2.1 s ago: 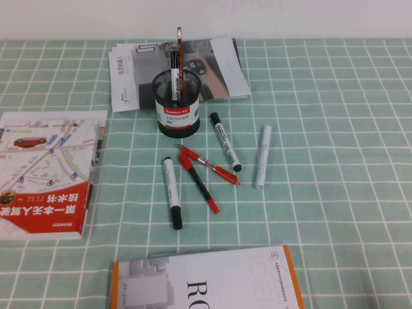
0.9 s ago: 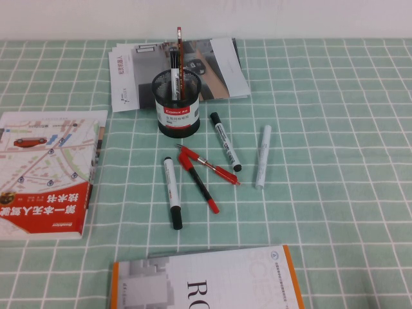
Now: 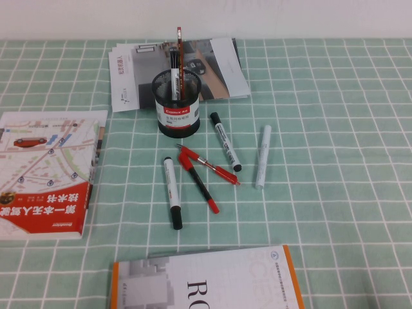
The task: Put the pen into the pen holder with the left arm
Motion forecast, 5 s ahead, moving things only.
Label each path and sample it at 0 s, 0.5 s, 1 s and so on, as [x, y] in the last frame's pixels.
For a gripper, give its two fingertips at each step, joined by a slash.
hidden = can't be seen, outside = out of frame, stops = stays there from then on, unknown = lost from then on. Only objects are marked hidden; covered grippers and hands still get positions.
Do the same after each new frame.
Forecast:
white marker with black cap: [173, 192] [173, 192] [173, 192] [173, 192] [173, 192] [173, 192] [172, 193] [167, 183] [169, 128] [172, 62] [167, 57]
black robot gripper: outside outside outside outside [149, 168]/[168, 178] [154, 185]/[179, 190] [158, 194]/[178, 197] [161, 184]/[173, 187] [163, 134]/[175, 138] [165, 77]/[179, 80] [161, 70]/[174, 72]

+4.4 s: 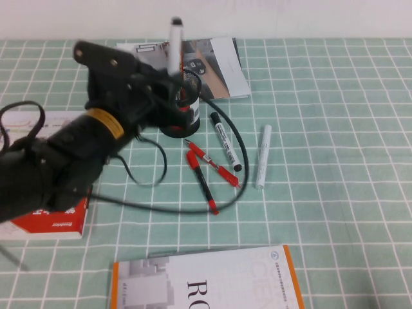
white marker with black cap: [173, 62] [168, 58] [164, 53] [169, 81] [173, 89] stops
black robot gripper: [166, 79]/[180, 82] [162, 71]/[175, 74] [158, 64]/[171, 66] [155, 73]/[174, 78] [137, 73]/[158, 99] [73, 111]/[90, 171] [14, 203]/[24, 298] [9, 225]/[12, 308] outside outside outside

